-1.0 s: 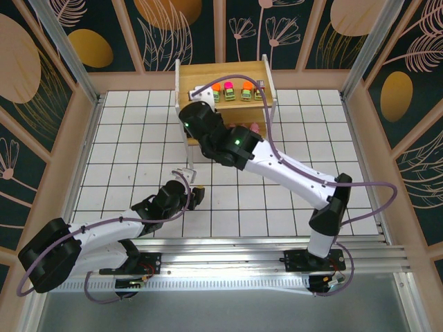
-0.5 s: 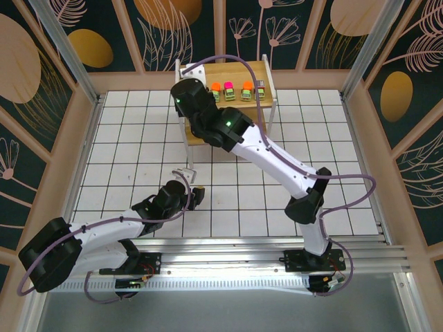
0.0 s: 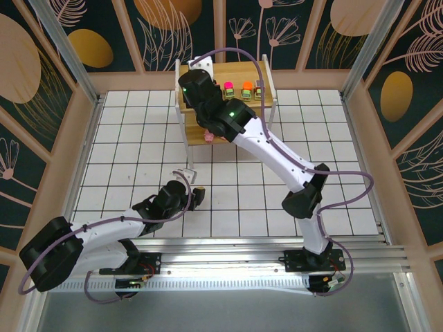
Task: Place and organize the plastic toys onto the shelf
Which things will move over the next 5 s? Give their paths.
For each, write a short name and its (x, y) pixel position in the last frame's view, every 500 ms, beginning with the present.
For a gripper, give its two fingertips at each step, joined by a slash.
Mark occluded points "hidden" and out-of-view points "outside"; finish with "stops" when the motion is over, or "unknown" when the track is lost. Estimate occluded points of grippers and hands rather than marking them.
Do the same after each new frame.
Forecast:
robot's left gripper: (190, 183)/(202, 188) (190, 183)/(202, 188) (190, 183)/(202, 188) (190, 183)/(202, 188) (190, 183)/(202, 188) (190, 183)/(202, 188) (190, 183)/(202, 188) (190, 183)/(202, 188) (189, 182)/(202, 187) (184, 181)/(200, 187) (175, 169)/(199, 174)
robot's right gripper: (195, 83)/(203, 82) (193, 86)/(201, 85) (193, 87)/(200, 86) (193, 87)/(201, 86) (194, 86)/(201, 86) (194, 87)/(203, 86) (193, 87)/(204, 85) (190, 83)/(204, 81) (197, 83)/(215, 80) (226, 108)/(251, 103) (271, 135)/(300, 137)

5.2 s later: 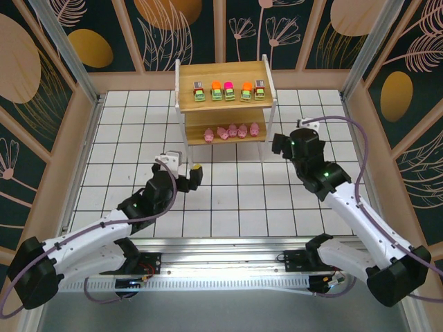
robot's left gripper: (171, 161)/(197, 165) (139, 148)/(166, 144) (110, 146)/(136, 137) (113, 150)/(138, 144) (119, 148)/(144, 144) (121, 147)/(145, 144) (117, 152)/(141, 147) (117, 152)/(141, 147) (117, 152)/(141, 147) (119, 151)/(143, 147) (120, 150)/(145, 148)
robot's right gripper: (281, 136)/(309, 141) (299, 135)/(324, 145) (302, 137)/(326, 146) (306, 138)/(331, 147) (303, 137)/(327, 143) (311, 132)/(335, 138) (313, 135)/(338, 143) (308, 138)/(332, 144) (302, 145)/(326, 149) (300, 143)/(324, 147) (298, 149)/(321, 152)

